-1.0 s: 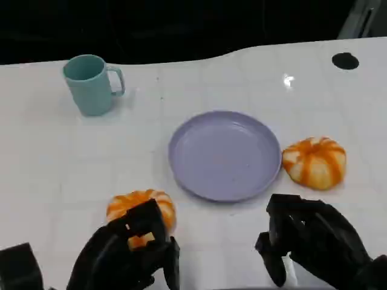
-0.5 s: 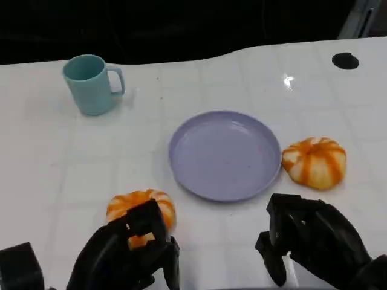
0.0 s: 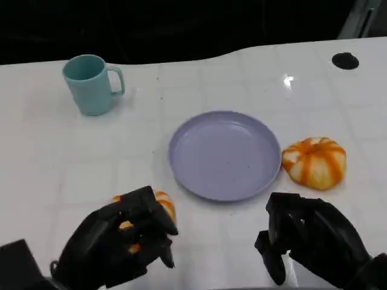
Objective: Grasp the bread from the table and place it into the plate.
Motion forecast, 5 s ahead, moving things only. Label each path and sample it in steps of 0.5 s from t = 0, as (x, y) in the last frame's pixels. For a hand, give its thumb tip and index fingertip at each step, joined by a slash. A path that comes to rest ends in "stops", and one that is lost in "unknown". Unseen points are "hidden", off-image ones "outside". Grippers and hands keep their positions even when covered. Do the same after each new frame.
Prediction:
orange striped bread roll: (141, 219) (141, 219) (141, 219) (142, 219) (142, 215) (138, 207) (136, 190) (155, 169) (187, 151) (206, 148) (210, 154)
left robot hand: (172, 266) (161, 261) (143, 264) (138, 253) (136, 245) (135, 234) (135, 218) (151, 198) (182, 179) (200, 174) (203, 177)
right robot hand: (280, 283)/(273, 245) (280, 283)/(273, 245) (279, 284)/(272, 246) (278, 285)/(272, 247) (278, 285)/(272, 247) (278, 285)/(272, 247) (279, 286)/(272, 248) (279, 287)/(272, 248) (279, 288)/(272, 250) (279, 289)/(272, 253) (278, 289)/(272, 254)

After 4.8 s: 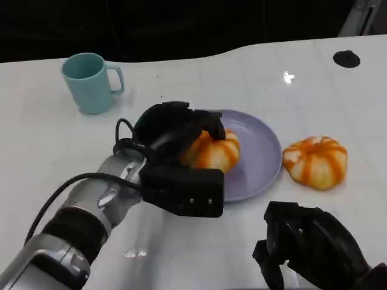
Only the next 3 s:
left robot hand: (201, 176) (205, 179) (206, 185) (193, 198) (172, 263) (171, 287) (178, 287)

